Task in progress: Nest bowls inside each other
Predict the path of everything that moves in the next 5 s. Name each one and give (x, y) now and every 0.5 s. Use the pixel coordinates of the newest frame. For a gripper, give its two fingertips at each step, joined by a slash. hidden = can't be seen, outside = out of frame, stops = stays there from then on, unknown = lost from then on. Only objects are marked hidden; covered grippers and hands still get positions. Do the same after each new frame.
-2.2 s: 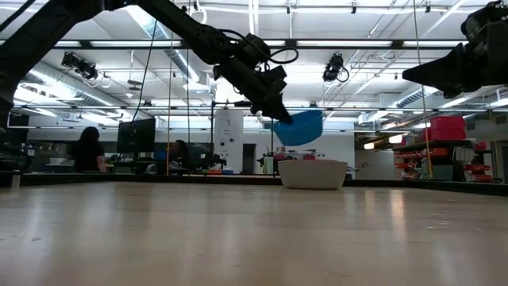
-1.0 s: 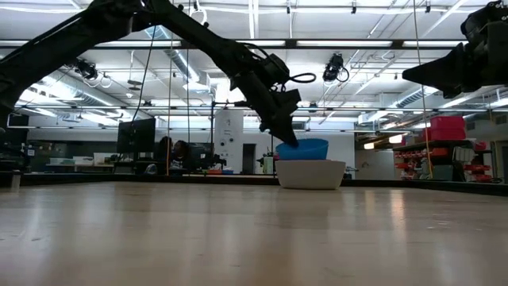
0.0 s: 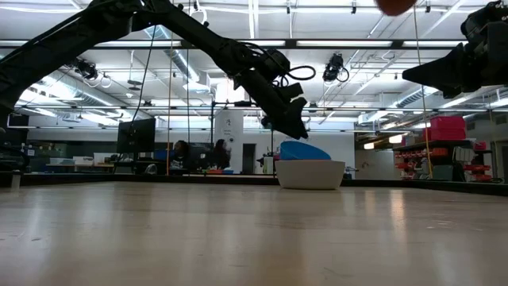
blue bowl: (305, 160) (305, 160) (305, 160) (306, 160) (309, 162) (313, 167) stops
robot's left gripper: (300, 138)/(307, 137) (302, 142)/(302, 141) (288, 154)/(288, 154) (309, 141)/(309, 141) (306, 146)/(306, 146) (311, 147)/(311, 147) (320, 109)/(320, 109) (295, 23)/(295, 23) (155, 10)/(155, 10) (109, 31)/(109, 31) (119, 36)/(115, 33)

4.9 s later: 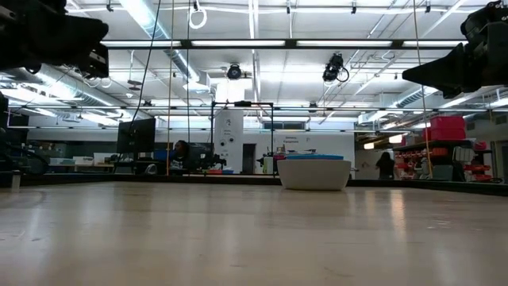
robot's left gripper: (108, 30)/(102, 27) (122, 51)/(119, 48) (132, 64)/(130, 61) (130, 68)/(128, 66) (130, 70)/(128, 67) (131, 72)/(129, 69) (131, 75)/(129, 72) (132, 71)/(130, 69) (133, 64)/(131, 62) stops
robot's right gripper: (402, 76)/(402, 76) (402, 76)/(402, 76) (402, 69)/(402, 69) (431, 59)/(430, 59) (401, 75)/(400, 75) (394, 80)/(393, 80) (407, 68)/(406, 69) (406, 75)/(405, 75) stops

